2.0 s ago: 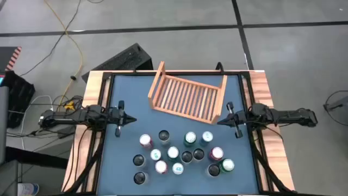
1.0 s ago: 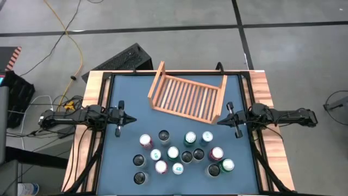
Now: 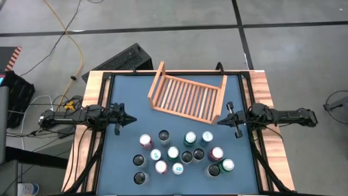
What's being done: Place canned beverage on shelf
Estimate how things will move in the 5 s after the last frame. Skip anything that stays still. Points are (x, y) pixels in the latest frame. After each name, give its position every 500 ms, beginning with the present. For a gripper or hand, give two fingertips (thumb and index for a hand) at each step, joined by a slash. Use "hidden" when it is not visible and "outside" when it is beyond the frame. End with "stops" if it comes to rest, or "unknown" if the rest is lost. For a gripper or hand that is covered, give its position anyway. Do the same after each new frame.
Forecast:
robot's left gripper: (137, 120)/(137, 120) (136, 109)/(136, 109) (135, 105)/(135, 105) (134, 104)/(134, 104) (134, 104)/(134, 104) (134, 102)/(134, 102) (113, 88)/(111, 91) (117, 79)/(115, 84) (125, 82)/(123, 86) (144, 105)/(143, 112) (147, 121)/(145, 130)
robot's right gripper: (217, 123)/(217, 123) (217, 122)/(217, 122) (217, 122)/(217, 122) (217, 121)/(217, 121) (223, 115)/(223, 115) (224, 115)/(224, 115) (227, 105)/(227, 105) (232, 92)/(232, 92) (234, 94)/(233, 94) (239, 97)/(237, 89) (228, 103)/(229, 94)

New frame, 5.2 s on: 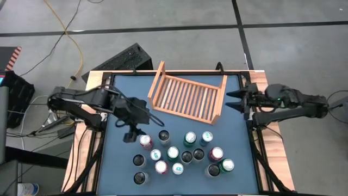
slim silver-blue can: (206, 139) (206, 139) (206, 139) (206, 139) (206, 139) (206, 139) (206, 139) (206, 139) (206, 139) (205, 139) (203, 132)
robot's left gripper: (150, 125)/(147, 135) (166, 124)/(162, 134) (166, 121)/(168, 129) (162, 120)/(166, 128) (160, 122)/(165, 130) (145, 114)/(149, 123) (138, 108)/(139, 118) (137, 103)/(138, 114) (137, 101)/(139, 111) stops
robot's right gripper: (224, 104)/(225, 95) (216, 108)/(218, 99) (214, 109)/(216, 100) (212, 109)/(214, 100) (211, 114)/(212, 104) (208, 131)/(207, 120) (205, 141)/(205, 130) (209, 141)/(209, 130) (208, 143)/(205, 133) stops

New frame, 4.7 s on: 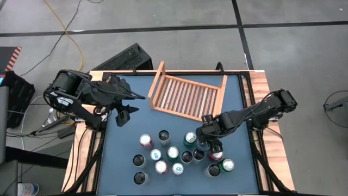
slim silver-blue can: (204, 139) (202, 127) (200, 115) (182, 91) (171, 76) stops
human hand: outside outside outside outside outside (182, 195)/(190, 188) (180, 195)/(189, 186) (179, 195)/(188, 183) (178, 195)/(185, 182) stops
robot's left gripper: (137, 99)/(140, 110) (137, 99)/(140, 109) (137, 99)/(140, 109) (136, 98)/(139, 109) (134, 96)/(136, 106) stops
robot's right gripper: (207, 143)/(204, 134) (208, 140)/(207, 132) (200, 116)/(202, 107) (182, 85)/(185, 78) (173, 75)/(176, 69) (169, 78)/(173, 72) (170, 77)/(173, 71) (168, 77)/(172, 70) (166, 76)/(170, 69) (165, 74)/(169, 67) (166, 73)/(170, 66)

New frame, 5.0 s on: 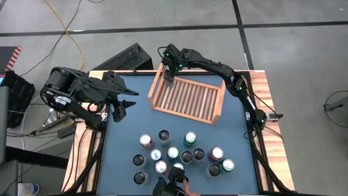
human hand: (178, 195)/(185, 180) (179, 195)/(187, 182) (183, 195)/(191, 189) (184, 195)/(192, 191) (184, 195)/(192, 185) (183, 195)/(191, 184) (182, 195)/(191, 184) (183, 195)/(192, 185) (184, 195)/(192, 186) (181, 195)/(189, 185) (179, 195)/(186, 184)
robot's right gripper: (166, 73)/(170, 66) (165, 72)/(169, 65) (170, 74)/(174, 66) (172, 79)/(176, 72) (172, 74)/(176, 67) (172, 79)/(176, 72) (171, 75)/(175, 68) (174, 80)/(177, 73) (172, 73)/(176, 65) (168, 74)/(172, 67) (167, 70)/(172, 63)

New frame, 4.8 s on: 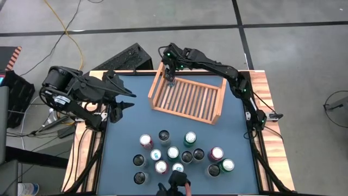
robot's left gripper: (133, 93)/(135, 104) (139, 87)/(141, 97) (135, 80)/(137, 91) (130, 76)/(133, 87) (130, 76)/(132, 87) (130, 76)/(132, 87) (130, 76)/(132, 87) (130, 75)/(132, 86) (130, 75)/(132, 86) (130, 75)/(132, 86) (134, 88)/(134, 99)
robot's right gripper: (166, 70)/(170, 62) (166, 73)/(170, 65) (168, 77)/(173, 70) (168, 76)/(171, 70) (164, 73)/(167, 67) (164, 76)/(167, 70) (164, 77)/(167, 71) (164, 77)/(167, 70) (164, 77)/(167, 69) (168, 75)/(171, 66) (187, 94)/(186, 82)

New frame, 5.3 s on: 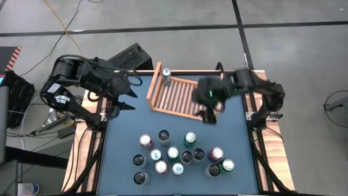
robot's left gripper: (138, 98)/(136, 109) (134, 111)/(129, 122) (120, 110)/(113, 124) (129, 125)/(124, 137) (129, 124)/(125, 135) (133, 125)/(129, 136) (155, 147)/(151, 158) (176, 162)/(172, 174) (183, 170)/(179, 181) (181, 166)/(177, 177) (183, 163)/(178, 177)
robot's right gripper: (194, 116)/(193, 103) (178, 164)/(176, 149) (173, 175)/(173, 161) (177, 174)/(177, 160) (175, 174)/(176, 160) (174, 174)/(175, 160) (191, 174)/(194, 160) (211, 186)/(213, 171) (216, 192)/(218, 177) stops

